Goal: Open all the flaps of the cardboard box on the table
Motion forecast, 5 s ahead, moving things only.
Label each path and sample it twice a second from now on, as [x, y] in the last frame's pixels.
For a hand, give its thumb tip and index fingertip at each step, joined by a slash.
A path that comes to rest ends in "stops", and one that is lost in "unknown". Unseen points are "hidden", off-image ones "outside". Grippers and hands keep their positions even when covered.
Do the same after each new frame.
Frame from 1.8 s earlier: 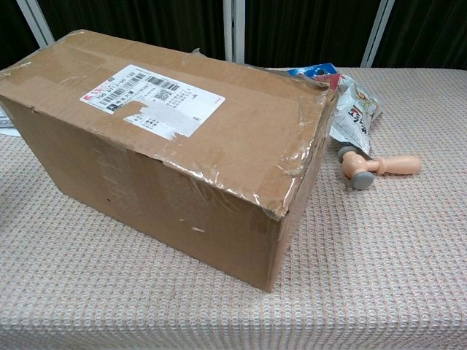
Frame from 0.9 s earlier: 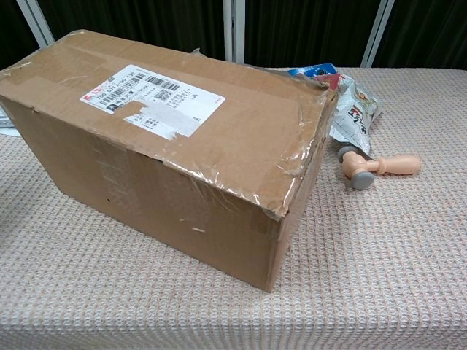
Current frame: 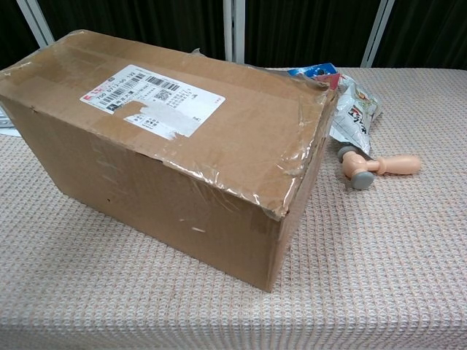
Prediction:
brown cardboard box: [172, 144] [172, 144] [172, 144] [170, 141] [170, 141] [168, 150] stops
right robot hand: outside outside outside outside outside outside outside [406, 87]/[372, 0] [362, 120]/[306, 11] [308, 155]/[231, 28] [290, 151]/[208, 32]

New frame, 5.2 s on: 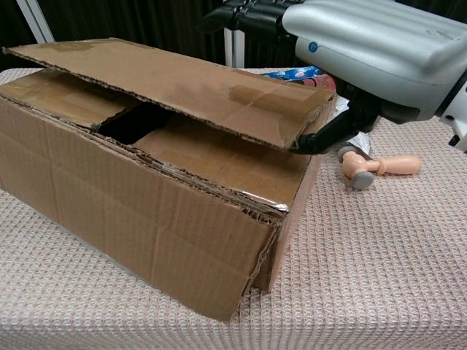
brown cardboard box: [168, 153] [168, 153] [169, 152] [169, 152] [169, 152] [169, 152] [169, 152] [169, 152] [177, 154] [182, 156] [182, 156]
peach toy hammer: [377, 166] [377, 166] [377, 166] [380, 168] [380, 168] [380, 168] [380, 168] [380, 168] [384, 170] stops
right robot hand: [286, 145]/[201, 27] [318, 48]/[270, 0] [378, 0]/[336, 0] outside outside [235, 19]/[192, 54] [198, 63]/[183, 106] [195, 86]/[162, 120] [203, 65]/[162, 93] [217, 23]/[169, 50] outside

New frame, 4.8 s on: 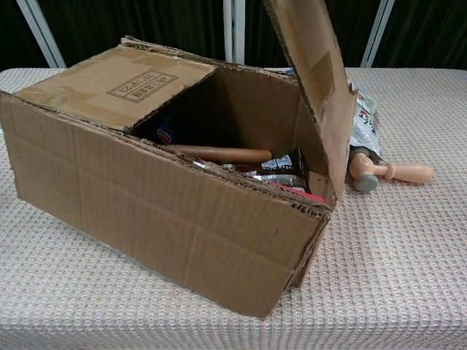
brown cardboard box: [182, 156] [182, 156] [182, 156] [182, 156] [182, 156] [180, 155] [170, 154] stops
left robot hand: outside outside outside [175, 63]/[212, 0] [192, 98]/[235, 7] [189, 119]/[239, 28] [171, 92]/[226, 11] [133, 39]/[171, 0] outside outside outside

